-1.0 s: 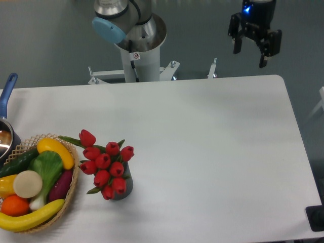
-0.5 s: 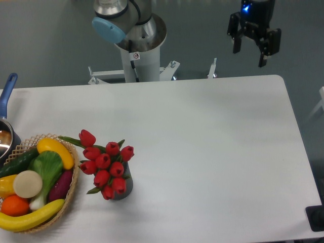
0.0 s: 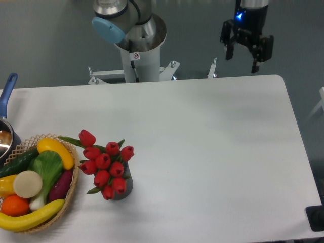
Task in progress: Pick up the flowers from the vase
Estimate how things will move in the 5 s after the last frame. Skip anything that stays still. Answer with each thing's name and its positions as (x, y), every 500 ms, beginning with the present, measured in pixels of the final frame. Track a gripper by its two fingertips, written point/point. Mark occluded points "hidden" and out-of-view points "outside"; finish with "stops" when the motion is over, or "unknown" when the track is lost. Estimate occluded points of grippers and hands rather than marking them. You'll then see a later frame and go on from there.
red tulip bouquet: (105, 165) (105, 165) (105, 165) (105, 165) (105, 165) (105, 165) (105, 165) (105, 165) (104, 165) (100, 165) (96, 164)
gripper: (254, 71)/(230, 59) (240, 86)/(213, 75) (220, 106)/(193, 94) (195, 126)/(169, 111) (163, 143)/(140, 123) (143, 151)/(123, 129) (132, 164)/(113, 139) (122, 171)/(105, 145) (119, 175)/(102, 148) (113, 173)/(102, 155) (110, 170)/(103, 159)

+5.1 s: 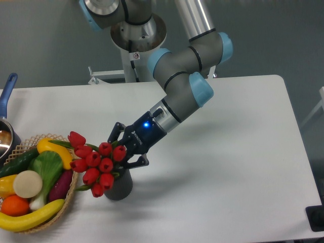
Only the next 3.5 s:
red tulip bouquet: (95, 164) (95, 163) (93, 148) (92, 135) (99, 123) (143, 114) (219, 106) (259, 99)
gripper: (109, 170)/(103, 159) (109, 168)/(103, 159) (105, 157)/(98, 147) (104, 144)/(96, 134) (108, 138)/(98, 127) (143, 131)/(132, 121) (225, 119)/(211, 111) (255, 113)/(241, 107)

